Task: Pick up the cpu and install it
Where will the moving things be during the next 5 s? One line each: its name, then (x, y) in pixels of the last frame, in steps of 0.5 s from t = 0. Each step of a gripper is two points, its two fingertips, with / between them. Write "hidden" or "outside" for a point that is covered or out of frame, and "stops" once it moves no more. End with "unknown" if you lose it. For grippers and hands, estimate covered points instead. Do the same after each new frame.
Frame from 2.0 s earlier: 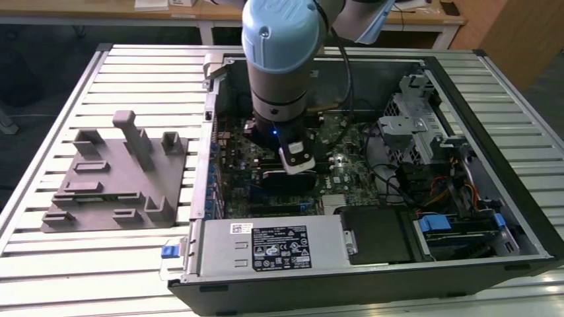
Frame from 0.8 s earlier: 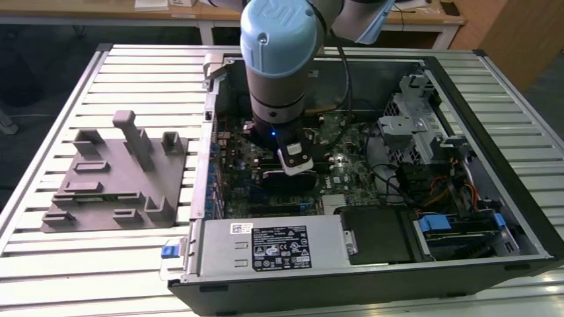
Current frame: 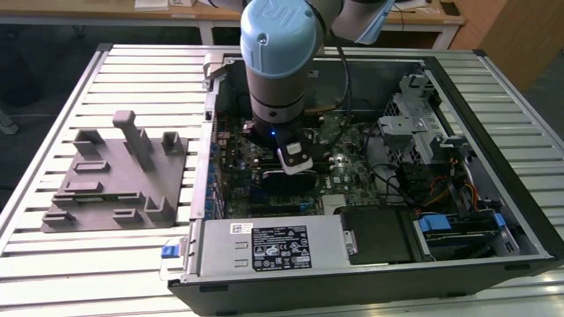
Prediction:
gripper: (279, 160)/(279, 160) (279, 160)/(278, 160) (278, 161)/(278, 161) (278, 160)/(278, 160) (279, 157)/(279, 157) (279, 153)/(279, 153) (279, 153)/(279, 153) (281, 154)/(281, 154) (284, 151)/(283, 151) (288, 149)/(287, 149) (292, 148)/(292, 148)

